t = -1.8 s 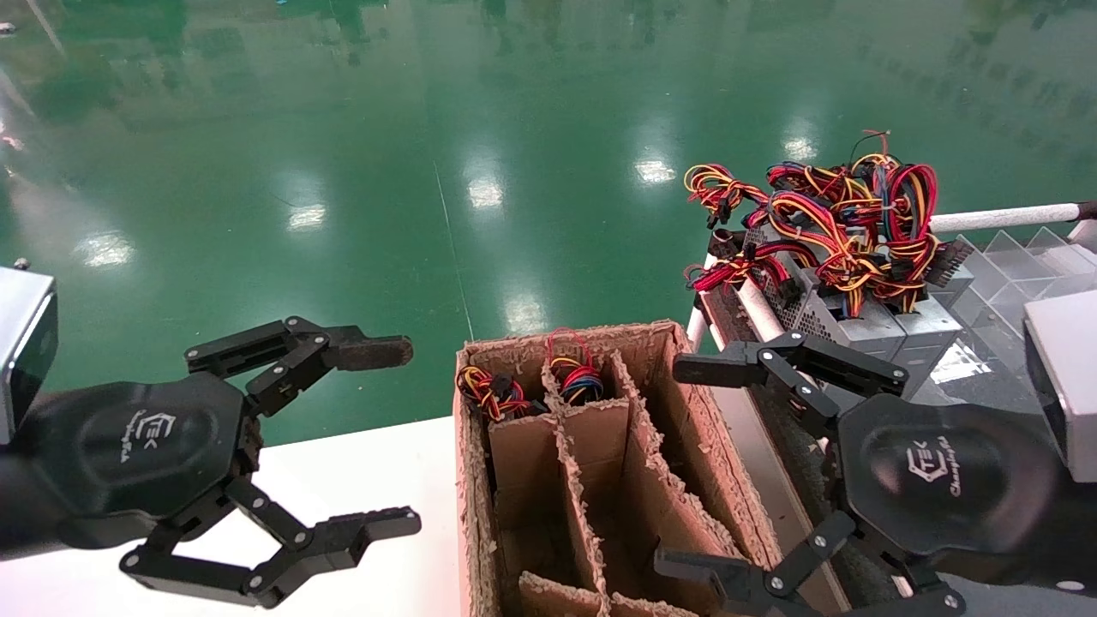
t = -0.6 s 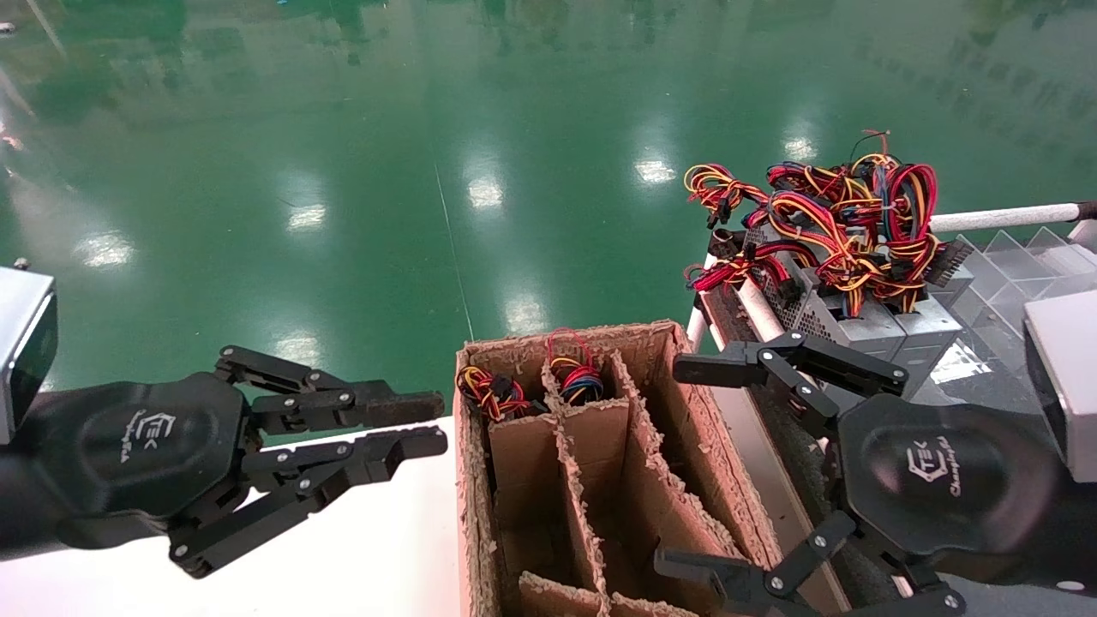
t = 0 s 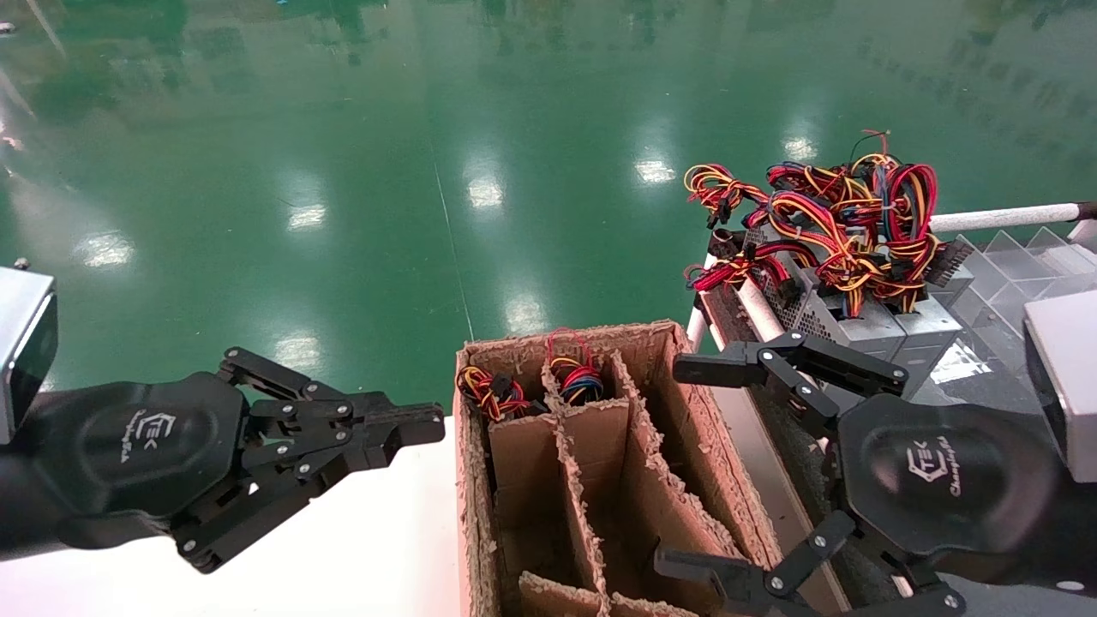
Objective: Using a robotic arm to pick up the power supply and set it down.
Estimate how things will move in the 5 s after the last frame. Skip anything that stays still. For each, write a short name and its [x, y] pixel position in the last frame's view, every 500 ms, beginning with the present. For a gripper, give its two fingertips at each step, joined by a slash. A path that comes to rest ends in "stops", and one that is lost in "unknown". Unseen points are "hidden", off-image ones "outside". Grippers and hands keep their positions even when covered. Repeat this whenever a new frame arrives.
grey power supply with colored wires: [588, 439] [588, 439] [588, 439] [588, 439] [588, 439] [588, 439] [589, 438] [591, 437] [591, 437] [590, 435] [590, 407]
robot's left gripper: [426, 365]/[426, 356] [425, 376]/[424, 346] [416, 410]/[414, 319] [397, 444]/[398, 296] [390, 454]/[391, 290] stops
robot's right gripper: [667, 565]/[672, 415] [667, 564]/[673, 414] [681, 505]/[696, 393] [645, 426]/[671, 363] [593, 417]/[621, 364] [582, 395]/[614, 349] [571, 402]/[599, 360] [575, 400]/[593, 373] [579, 397]/[585, 387] [569, 386]/[572, 382] [563, 360]/[566, 355]

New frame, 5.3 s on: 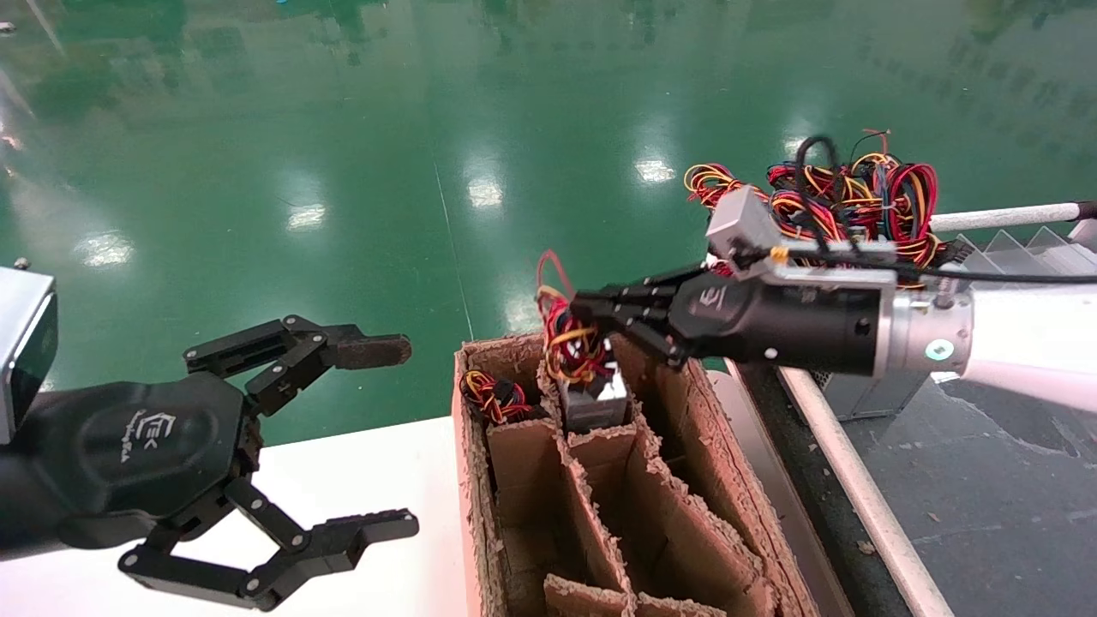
grey power supply with colored wires: [590, 391] [605, 322] [680, 218] [829, 163] [948, 170] [1020, 268] [1069, 341] [1022, 318] [983, 310] [976, 315] [970, 321]
robot's right gripper: [578, 320]/[581, 315] [625, 200]/[628, 195] [721, 66]/[724, 61] outside outside outside outside outside [1050, 197]/[1055, 196] [1046, 203]/[1057, 199] [1009, 186]/[1042, 171]

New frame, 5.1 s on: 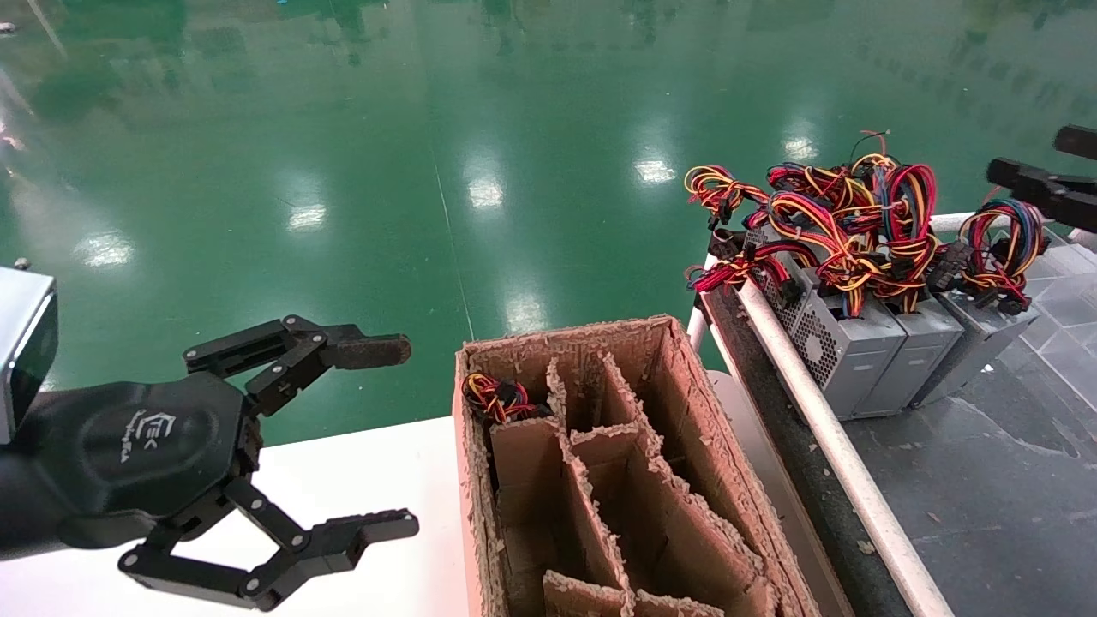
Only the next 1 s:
robot's right gripper: [991, 187]/[1027, 167] [891, 217]/[938, 173] [810, 276]/[849, 211]

